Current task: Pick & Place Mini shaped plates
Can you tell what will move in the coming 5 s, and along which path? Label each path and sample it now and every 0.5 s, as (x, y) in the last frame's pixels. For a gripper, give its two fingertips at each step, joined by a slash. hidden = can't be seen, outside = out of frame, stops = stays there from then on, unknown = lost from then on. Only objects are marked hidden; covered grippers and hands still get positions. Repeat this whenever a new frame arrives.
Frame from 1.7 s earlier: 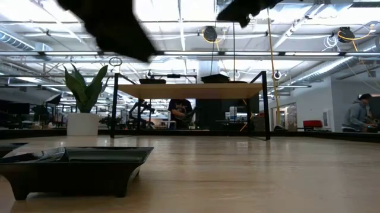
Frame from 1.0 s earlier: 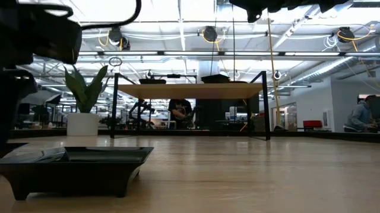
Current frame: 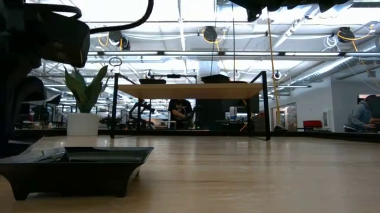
black square mini plate: (12, 147) (94, 75) (177, 4) (196, 12) (197, 13) (197, 14) (197, 14) (199, 13) (200, 17) (209, 37) (218, 66)
robot's left gripper: outside (87, 73)/(87, 73) outside (189, 6)/(189, 6) (190, 6)/(190, 6) (190, 7)/(190, 7) (189, 6)/(190, 6) outside outside (167, 20)/(180, 17) (172, 27)/(184, 24)
robot's right gripper: outside outside (228, 12)/(227, 15) (218, 17)/(221, 21) (210, 19)/(212, 24) (205, 15)/(207, 20) (206, 18)/(207, 20) (206, 20)/(206, 20) (205, 21)/(205, 21) (213, 35)/(213, 35) (222, 66)/(222, 66)

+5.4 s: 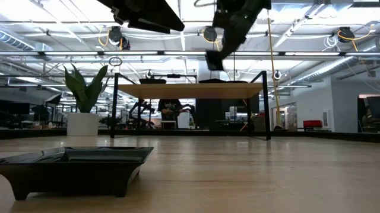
black square mini plate: (214, 60) (213, 67) (215, 73) (214, 69) (218, 45) (220, 54) (214, 65) (218, 65) (218, 68) (217, 74) (217, 77)
robot's left gripper: (171, 30)/(183, 27) (173, 30)/(184, 26) (173, 30)/(184, 25) (173, 30)/(184, 26) (175, 30)/(185, 25) (176, 32)/(187, 28) (178, 32)/(188, 27) (178, 32)/(188, 27) (178, 32)/(188, 27) (178, 32)/(188, 27) (177, 36)/(187, 30)
robot's right gripper: (220, 62)/(220, 62) (217, 65)/(217, 65) (222, 72)/(222, 72) (221, 70)/(221, 70) (224, 49)/(224, 49) (227, 57)/(227, 57) (221, 68)/(221, 68) (228, 71)/(228, 71) (229, 71)/(228, 71) (225, 66)/(224, 66) (195, 66)/(196, 66)

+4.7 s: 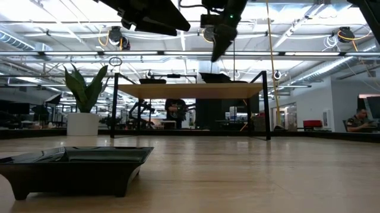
black square mini plate: (216, 77) (220, 77) (232, 73) (232, 73) (232, 73) (232, 73) (232, 73) (232, 73) (230, 73) (227, 74) (233, 99)
black footed mini plate: (216, 80) (215, 80) (213, 78) (213, 78) (215, 79) (218, 79) (218, 79) (218, 79) (218, 79) (216, 79) (205, 102)
robot's left gripper: (178, 32)/(189, 27) (177, 36)/(187, 31) (177, 38)/(187, 32) (179, 38)/(188, 33) (179, 39)/(188, 33) (178, 40)/(187, 35) stops
robot's right gripper: (215, 62)/(215, 62) (197, 81)/(198, 80) (202, 60)/(203, 58) (220, 49)/(218, 49) (214, 70)/(212, 70) (210, 75)/(209, 75) (217, 58)/(217, 58) (251, 53)/(251, 54) (240, 80)/(240, 80) (230, 77)/(230, 77) (221, 77)/(221, 77)

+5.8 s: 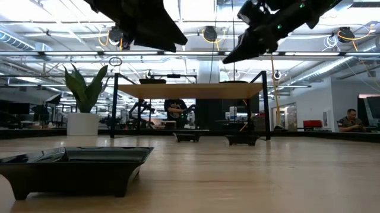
robot's left gripper: (178, 48)/(186, 41) (168, 55)/(175, 50) (168, 57)/(176, 55) (168, 57)/(175, 56) (168, 58)/(176, 55) (168, 58)/(176, 55) (169, 57)/(176, 55) stops
robot's right gripper: (223, 63)/(223, 63) (217, 53)/(216, 55) (189, 74)/(194, 75) (190, 78)/(197, 81) (189, 84)/(195, 87) (188, 86)/(193, 88) (187, 76)/(191, 78) (189, 71)/(193, 72) (188, 78)/(192, 82) (189, 83)/(192, 86) (190, 85)/(193, 89)

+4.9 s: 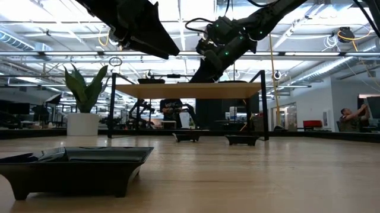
black square mini plate: (242, 140) (242, 140) (242, 140) (242, 140) (247, 140) (272, 141) (297, 142) (317, 142) (317, 142) (317, 142) (312, 142)
black shallow mini plate: (186, 84) (186, 84) (186, 84) (188, 73) (188, 57) (172, 85) (155, 114) (141, 137) stops
robot's left gripper: (170, 56)/(178, 52) (171, 56)/(178, 52) (171, 56)/(178, 52) (171, 56)/(179, 52) (173, 54)/(177, 55) (175, 21)/(180, 35) (175, 39)/(185, 41) (183, 80)/(193, 80) (188, 80)/(200, 78) stops
robot's right gripper: (190, 84)/(192, 88) (191, 84)/(193, 88) (192, 84)/(193, 88) (193, 71)/(193, 75) (199, 38)/(198, 44) (216, 3)/(209, 15) (239, 22)/(228, 35) (301, 98)/(286, 101) (312, 133)/(298, 133) (309, 140)/(300, 138) (306, 140)/(303, 139)

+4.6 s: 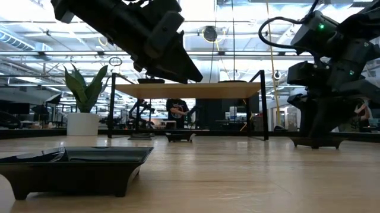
black square mini plate: (317, 142) (311, 142) (284, 106) (240, 57) (200, 53) (201, 76) (202, 81) stops
black footed mini plate: (180, 137) (180, 137) (180, 137) (180, 137) (180, 137) (180, 137) (180, 137) (180, 137) (180, 137) (183, 137) (188, 138)
black shallow mini plate: (141, 137) (141, 137) (141, 137) (141, 137) (141, 137) (141, 137) (141, 137) (141, 137) (141, 137) (149, 137) (161, 137)
robot's left gripper: (189, 80)/(201, 77) (189, 80)/(201, 77) (189, 80)/(200, 78) (179, 83)/(187, 84) (176, 83)/(184, 83) (176, 83)/(184, 83) (171, 83)/(177, 81) (138, 91)/(150, 93) (108, 120)/(110, 121) (112, 140)/(112, 141) (128, 134)/(129, 135)
robot's right gripper: (309, 140)/(301, 139) (304, 140)/(304, 139) (289, 124)/(289, 124) (242, 40)/(242, 40) (204, 54)/(204, 54) (204, 71)/(204, 71) (204, 61)/(204, 63) (245, 8)/(234, 16) outside outside outside

